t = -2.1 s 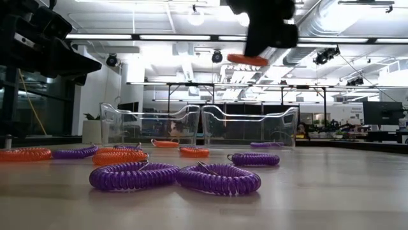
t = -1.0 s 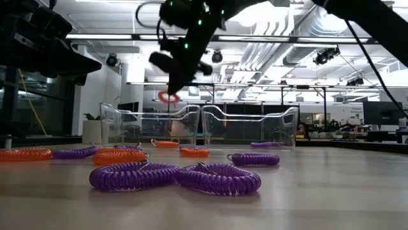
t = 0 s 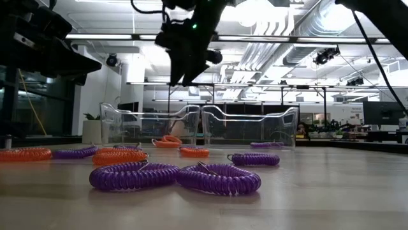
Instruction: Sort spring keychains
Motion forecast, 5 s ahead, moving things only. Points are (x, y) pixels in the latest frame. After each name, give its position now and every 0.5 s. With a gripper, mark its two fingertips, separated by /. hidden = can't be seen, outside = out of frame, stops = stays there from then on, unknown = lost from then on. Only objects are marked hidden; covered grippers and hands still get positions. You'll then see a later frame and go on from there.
purple spring keychain: (255, 159) (255, 159) (255, 159) (255, 159) (255, 159) (254, 159) (241, 140) (221, 107) (232, 114) (250, 129) (265, 142)
robot's right gripper: (172, 84)/(183, 84) (207, 94)/(210, 104) (269, 128)/(258, 136) (271, 151)/(258, 150) (269, 159)/(253, 157) (265, 172)/(254, 168) (255, 166)/(254, 166) (220, 104)/(220, 104) (226, 93)/(226, 93) (252, 102)/(252, 101) (253, 104)/(258, 102)

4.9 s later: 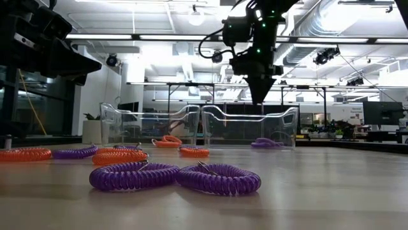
purple spring keychain: (265, 142) (265, 142) (265, 142) (265, 142) (265, 138) (265, 135) (264, 132) (261, 137) (259, 141) stops
purple spring keychain: (267, 145) (267, 145) (267, 145) (267, 145) (268, 142) (269, 138) (269, 136) (267, 141) (265, 145) stops
robot's right gripper: (255, 104)/(259, 103) (229, 91)/(229, 95) (209, 93)/(220, 101) (195, 127)/(211, 132) (186, 134)/(206, 141) (190, 139)/(212, 147) (183, 147)/(206, 154) (189, 139)/(212, 144) (195, 139)/(219, 143) (194, 144)/(218, 148) (197, 154)/(222, 157)

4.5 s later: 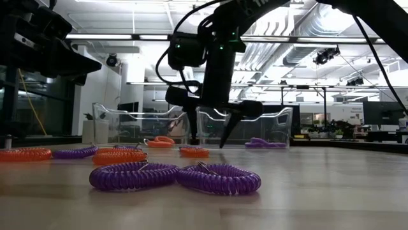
purple spring keychain: (192, 149) (198, 150) (203, 150) (210, 151) (214, 151) (215, 151) (218, 150) (224, 147) (227, 103) (235, 92) (245, 112)
robot's right gripper: (194, 144)/(218, 148) (197, 154)/(222, 157) (205, 157)/(230, 157) (225, 162)/(250, 157) (219, 171)/(245, 169) (221, 171)/(237, 169) (228, 170)/(231, 170) (233, 155)/(233, 155) (233, 101)/(234, 101) (244, 87)/(244, 87) (248, 90)/(251, 89)

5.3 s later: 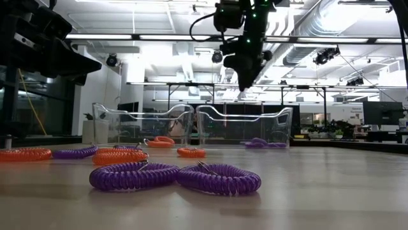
orange spring keychain: (191, 153) (191, 153) (191, 153) (191, 153) (191, 153) (196, 153) (203, 153) (206, 144) (206, 108) (191, 94) (176, 80)
robot's right gripper: (242, 90)/(248, 87) (222, 80)/(223, 78) (218, 70)/(224, 77) (215, 140)/(230, 140) (197, 144)/(214, 145) (198, 161)/(213, 161) (214, 164)/(218, 164) (220, 159)/(221, 159) (210, 94)/(210, 94) (193, 66)/(193, 66) (180, 74)/(180, 74)

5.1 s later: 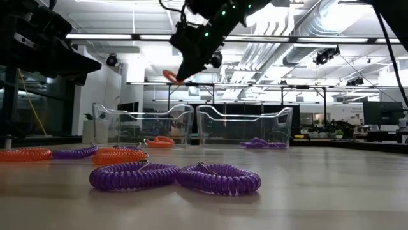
orange spring keychain: (173, 77) (168, 104) (164, 131) (163, 137) stops
purple spring keychain: (219, 179) (219, 179) (219, 179) (219, 179) (219, 179) (219, 179) (219, 179) (216, 179) (226, 161) (240, 137) (249, 77)
purple spring keychain: (135, 176) (135, 176) (135, 176) (135, 176) (135, 176) (135, 176) (135, 176) (129, 176) (125, 176) (122, 176) (121, 176)
robot's right gripper: (178, 78)/(178, 78) (172, 93)/(175, 93) (165, 87)/(175, 87) (173, 69)/(186, 73) (223, 67)/(215, 78) (226, 108)/(204, 111) (225, 170)/(204, 158) (224, 226)/(211, 206) (225, 219)/(223, 216) (241, 168)/(241, 168) (249, 79)/(249, 79)

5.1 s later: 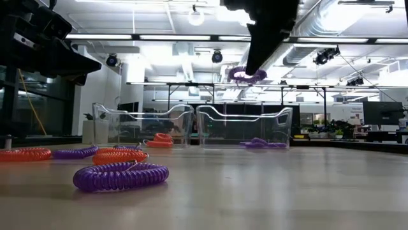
purple spring keychain: (247, 75) (244, 91) (248, 112) (253, 134) (254, 139) stops
robot's right gripper: (249, 76)/(249, 76) (249, 89)/(249, 89) (254, 105)/(255, 105) (248, 112)/(256, 112) (221, 102)/(231, 105) (209, 69)/(210, 80) (177, 62)/(165, 76) (153, 114)/(134, 111) (153, 148)/(136, 138) (150, 174)/(133, 159) (150, 174)/(133, 158)

